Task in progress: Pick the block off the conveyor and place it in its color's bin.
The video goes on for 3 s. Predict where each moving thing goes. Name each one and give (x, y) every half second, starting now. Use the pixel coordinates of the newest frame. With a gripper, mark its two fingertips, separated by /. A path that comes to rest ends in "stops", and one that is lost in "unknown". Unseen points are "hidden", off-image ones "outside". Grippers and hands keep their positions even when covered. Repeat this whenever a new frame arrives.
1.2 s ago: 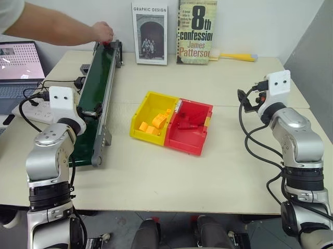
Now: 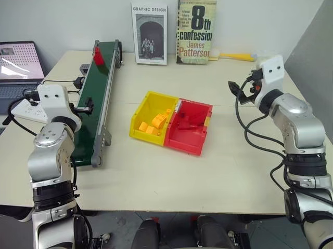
red block: (98, 56) (96, 68) (92, 80) (88, 94) (87, 102) (126, 100) (182, 99)
left gripper: (61, 97)/(90, 98) (61, 94)/(90, 94) (66, 96)/(94, 97) (72, 101)/(97, 100) (80, 103)/(98, 102) (127, 99)/(137, 101) (189, 96)/(197, 101)
right gripper: (228, 81)/(252, 71) (197, 95)/(209, 75) (193, 104)/(204, 81) (194, 104)/(204, 81) (197, 105)/(208, 82) (207, 112)/(220, 89) (214, 119)/(230, 95)

